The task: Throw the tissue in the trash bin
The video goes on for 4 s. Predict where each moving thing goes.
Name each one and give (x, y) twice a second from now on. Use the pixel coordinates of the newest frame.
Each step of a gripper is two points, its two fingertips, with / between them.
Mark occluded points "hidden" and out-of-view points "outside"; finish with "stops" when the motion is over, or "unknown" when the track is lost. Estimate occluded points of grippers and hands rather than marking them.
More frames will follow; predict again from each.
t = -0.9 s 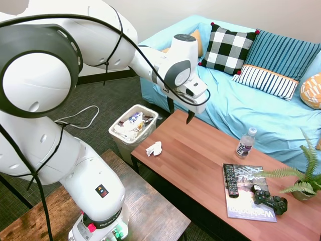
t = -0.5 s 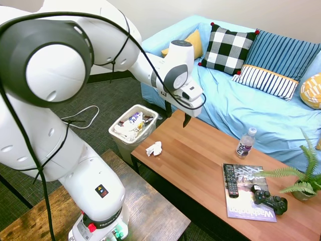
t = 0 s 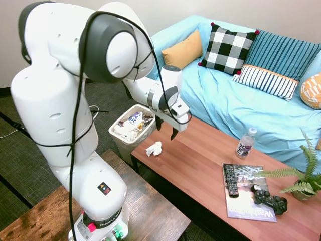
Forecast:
crumpled white tissue: (154, 149) (154, 149) (154, 149) (153, 148) (152, 146) (146, 128) (140, 118) (133, 114) (127, 110)
gripper: (170, 139)/(159, 130) (161, 147)/(151, 138) (162, 150)/(153, 142) (161, 151)/(152, 143) (157, 149)/(152, 144) (153, 132)/(152, 131) (135, 110)/(134, 110) (128, 109)/(128, 109) (129, 110)/(128, 110)

